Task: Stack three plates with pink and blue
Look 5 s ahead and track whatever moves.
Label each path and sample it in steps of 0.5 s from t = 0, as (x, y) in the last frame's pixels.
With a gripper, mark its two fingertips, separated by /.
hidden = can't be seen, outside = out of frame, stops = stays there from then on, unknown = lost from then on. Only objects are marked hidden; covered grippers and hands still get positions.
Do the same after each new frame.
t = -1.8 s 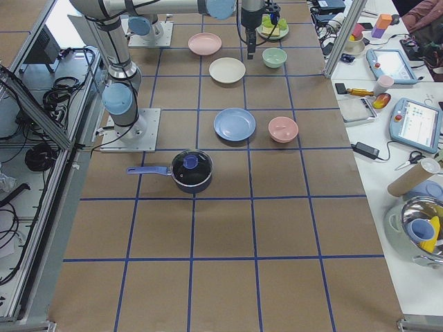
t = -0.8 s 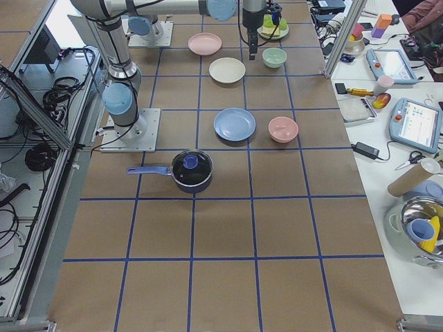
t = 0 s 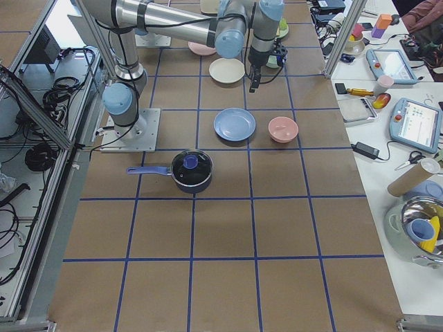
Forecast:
blue plate: (235, 124) (235, 124) (235, 124) (235, 124) (235, 124) (235, 124) (235, 125) (234, 124) (232, 121) (231, 117) (230, 110)
pink plate: (205, 44) (205, 44) (205, 44) (205, 44) (205, 44) (205, 44) (205, 44) (208, 42) (214, 40) (220, 39) (223, 47)
left gripper: outside (221, 22)/(221, 19) (217, 32)/(217, 28) (210, 48)/(210, 44) (208, 51)/(208, 48) (207, 54)/(207, 50) (206, 55)/(206, 52) (209, 52)/(209, 50) (215, 48)/(215, 46) (220, 45)/(220, 43) (223, 53)/(223, 51)
right gripper: (252, 93)/(254, 87) (240, 121)/(243, 116) (234, 136)/(237, 130) (233, 141)/(234, 136) (233, 142)/(234, 137) (233, 143)/(233, 137) (232, 142)/(232, 139) (231, 140)/(232, 137) (230, 136)/(231, 133) (230, 132)/(230, 129) (229, 125)/(230, 123)

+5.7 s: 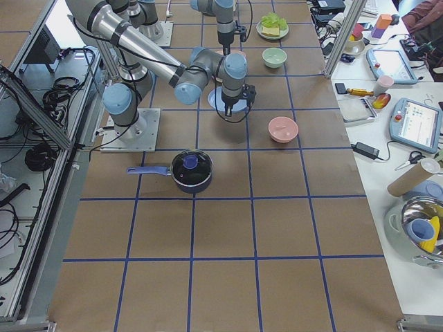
blue plate: (228, 99) (228, 99) (228, 98) (225, 87) (223, 75) (222, 68) (221, 60) (222, 60) (223, 61) (225, 62) (227, 64)
pink plate: (228, 59) (227, 64) (227, 70) stops
left gripper: (227, 65)/(227, 63) (228, 66)/(228, 64) (230, 66)/(230, 63) (232, 43)/(232, 39) (233, 21)/(233, 18) outside outside outside outside outside outside
right gripper: (228, 116)/(228, 113) (228, 116)/(228, 113) (228, 116)/(228, 113) (222, 103)/(222, 100) (217, 91)/(218, 88) (218, 82)/(219, 80) (220, 74)/(221, 71) (221, 74)/(222, 71) (224, 75)/(224, 72) (228, 76)/(228, 74) (231, 77)/(231, 75)

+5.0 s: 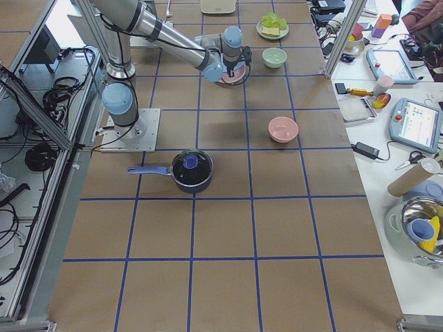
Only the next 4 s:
right gripper: (231, 77)/(231, 75) (233, 79)/(233, 76) (236, 82)/(235, 78) (237, 85)/(236, 80) (236, 87)/(236, 82) (234, 76)/(234, 71) (231, 64)/(232, 59) (234, 63)/(234, 58) (237, 63)/(237, 58)

